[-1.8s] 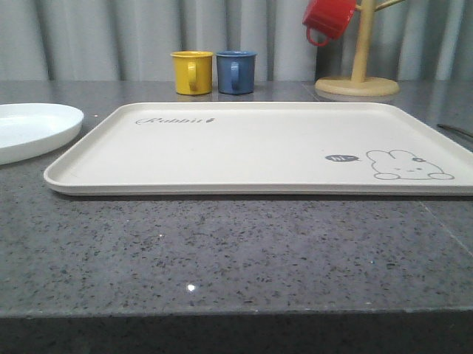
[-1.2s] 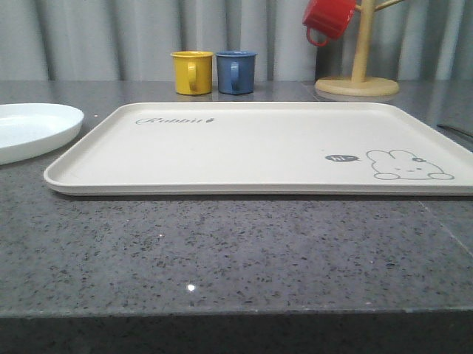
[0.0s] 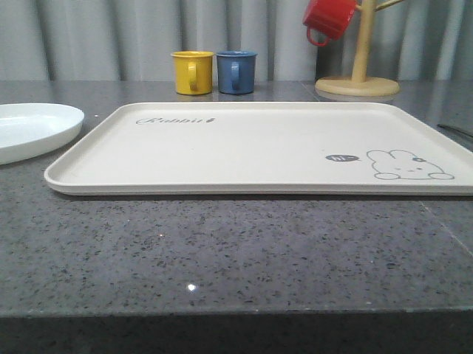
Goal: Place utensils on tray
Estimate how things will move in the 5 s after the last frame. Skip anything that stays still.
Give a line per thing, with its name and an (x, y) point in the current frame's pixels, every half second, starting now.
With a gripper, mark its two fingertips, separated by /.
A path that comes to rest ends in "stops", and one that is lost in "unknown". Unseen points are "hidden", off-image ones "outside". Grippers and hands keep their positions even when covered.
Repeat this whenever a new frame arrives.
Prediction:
white plate: (3, 133) (3, 133) (3, 133) (3, 133) (3, 133) (3, 133) (8, 130) (68, 105) (127, 95) (149, 117) (171, 138)
robot's left gripper: outside outside outside outside outside outside outside outside (108, 87)/(109, 87) (113, 113)/(133, 107) outside

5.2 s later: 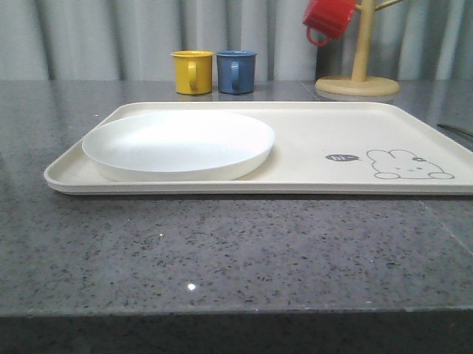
metal fork: (469, 136) (469, 136) (469, 136) (469, 136) (469, 136) (469, 136) (441, 89) (349, 142) (328, 145) stops
robot's right gripper: outside outside outside outside outside outside (439, 83)/(446, 83) (343, 131)/(349, 132) (316, 127)/(336, 132) (358, 52)/(388, 54) outside

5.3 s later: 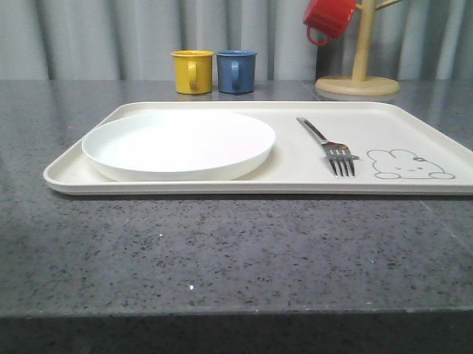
pair of metal chopsticks: hidden hidden hidden (416, 107) (394, 121) (373, 135) (360, 144) stops
robot's right gripper: outside outside outside (406, 121)/(420, 125) (376, 143)/(393, 150) (432, 98)/(457, 101) outside outside outside outside (455, 105)/(461, 105)

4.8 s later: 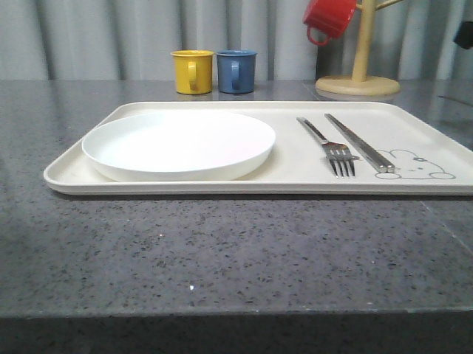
metal spoon: (470, 105) (422, 126) (415, 146) stops
robot's right gripper: outside (416, 116)/(423, 117) (408, 89)/(440, 94) outside outside outside outside outside stops

